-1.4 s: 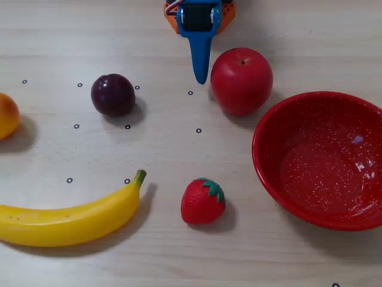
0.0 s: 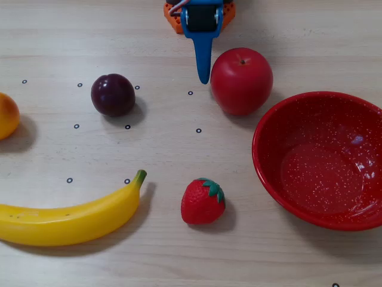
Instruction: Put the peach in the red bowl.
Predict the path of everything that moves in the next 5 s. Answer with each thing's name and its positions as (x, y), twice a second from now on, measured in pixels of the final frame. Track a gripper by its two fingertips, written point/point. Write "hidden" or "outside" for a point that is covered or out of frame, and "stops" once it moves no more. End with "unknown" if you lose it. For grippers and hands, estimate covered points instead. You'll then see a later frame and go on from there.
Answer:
blue gripper: (204, 83)/(204, 79) (137, 70)/(139, 65) (70, 56)/(74, 51) (23, 60)/(29, 52) (7, 92)/(14, 75) (0, 112)/(6, 87) (0, 124)/(2, 93) (0, 132)/(0, 96) outside outside (0, 127)/(2, 94)

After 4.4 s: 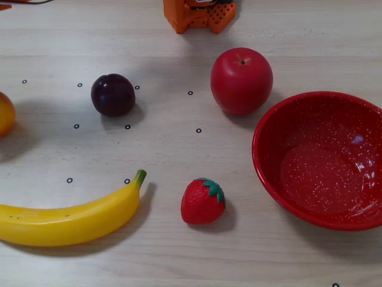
yellow-orange peach: (1, 114) (4, 112) (12, 106) (227, 17) (274, 83) (320, 149) (343, 181) stops
blue gripper: outside (0, 126)/(0, 93) (0, 133)/(11, 99) (241, 19)/(230, 12) (289, 79)/(257, 54) (336, 138)/(285, 96) (333, 137)/(288, 96) (228, 51)/(220, 41) (184, 40)/(185, 37) (179, 68)/(180, 64) (180, 87)/(181, 83)

